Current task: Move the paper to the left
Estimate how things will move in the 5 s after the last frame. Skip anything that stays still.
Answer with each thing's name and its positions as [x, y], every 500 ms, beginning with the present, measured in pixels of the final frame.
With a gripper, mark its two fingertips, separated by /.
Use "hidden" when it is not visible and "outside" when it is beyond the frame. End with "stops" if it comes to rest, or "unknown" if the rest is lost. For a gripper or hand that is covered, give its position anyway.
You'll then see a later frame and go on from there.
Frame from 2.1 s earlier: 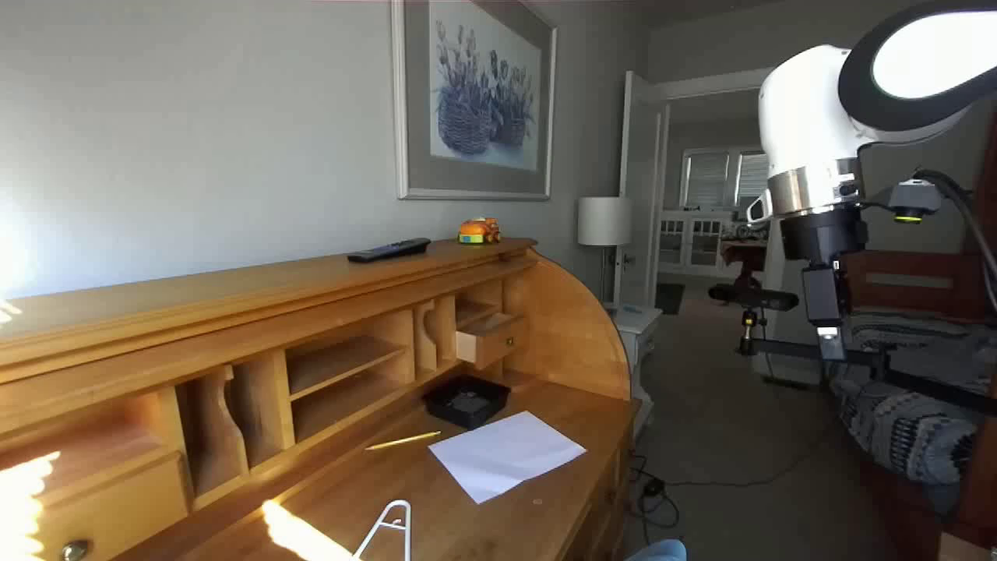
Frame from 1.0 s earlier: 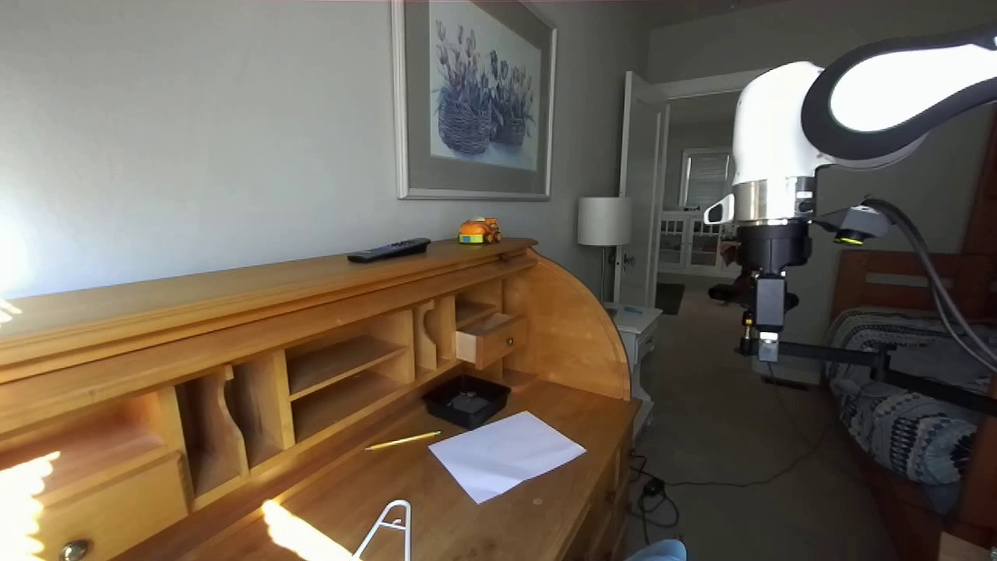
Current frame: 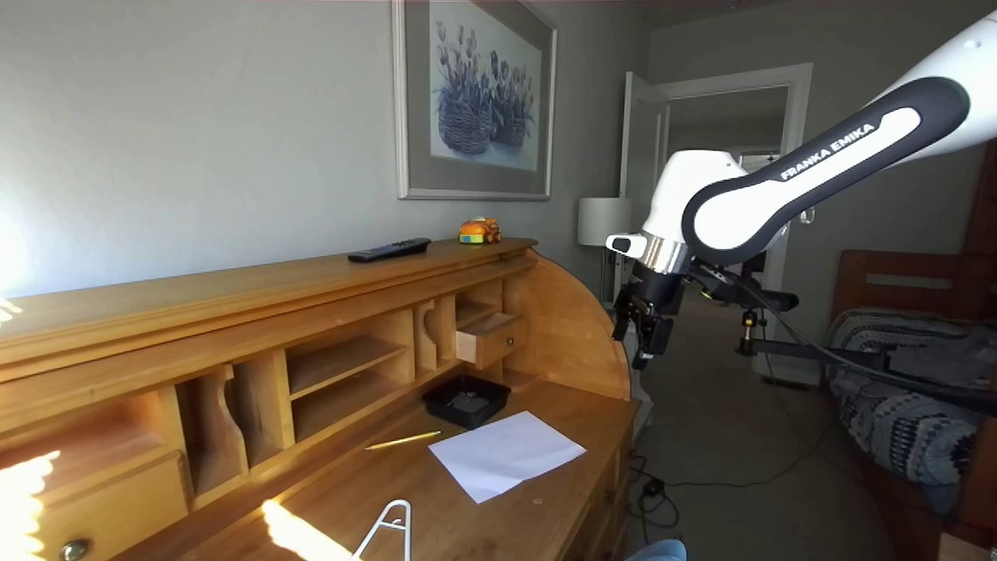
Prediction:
gripper: [619, 340]/[637, 367] [615, 341]/[633, 369] [600, 350]/[614, 379] [588, 390]/[598, 416] [564, 395]/[567, 418] [559, 398]/[561, 421] [542, 405]/[550, 426] [525, 410]/[536, 434] [518, 424]/[532, 447] stops

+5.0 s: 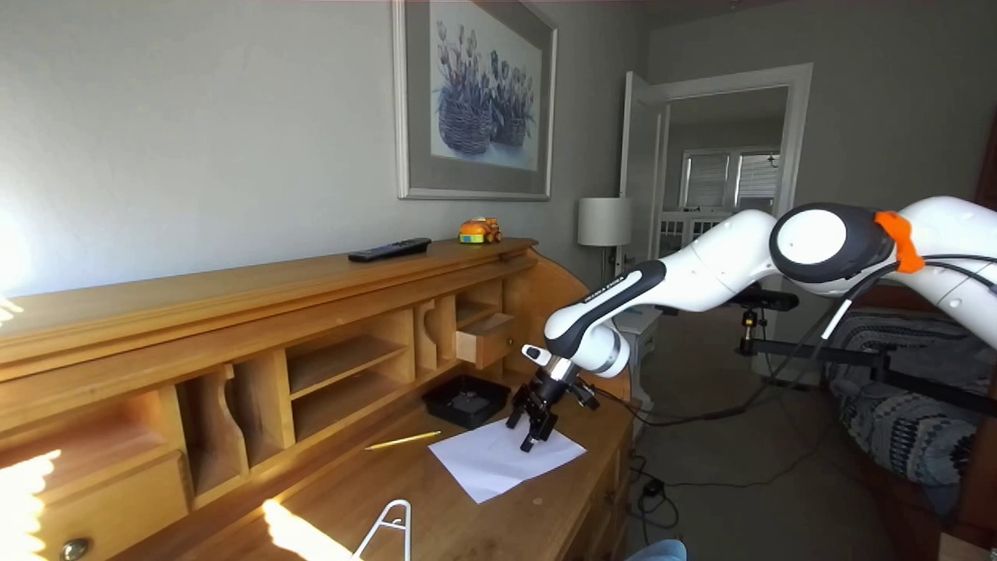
white sheet of paper: [506, 453] [506, 453] [501, 456] [494, 457] [496, 465] [500, 481] [494, 489] [492, 494] [489, 499] stops
gripper: [512, 429]/[526, 451] [514, 433]/[527, 455] [511, 435]/[519, 456] [506, 438]/[510, 460] [513, 442]/[511, 468] [522, 460]/[507, 484] [519, 470]/[493, 490] [523, 480]/[491, 503] [515, 500]/[478, 521] [516, 503]/[474, 514] [510, 510]/[463, 515]

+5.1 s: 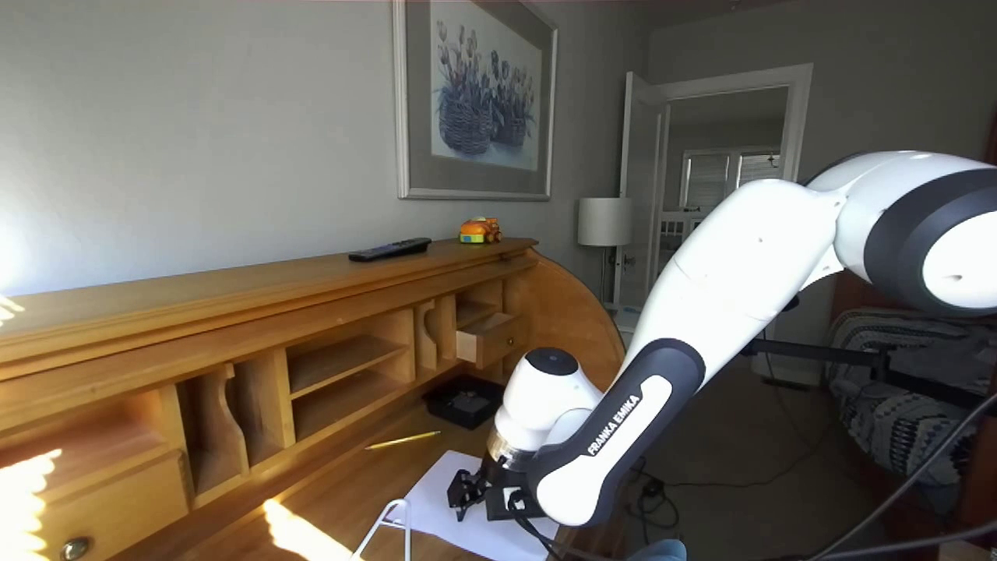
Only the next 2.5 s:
white sheet of paper: [484, 505] [474, 506] [468, 506] stops
gripper: [508, 511]/[461, 515] [496, 513]/[448, 512] [489, 519]/[441, 515] [481, 502]/[434, 498] [482, 448]/[435, 449] [501, 406]/[464, 422]

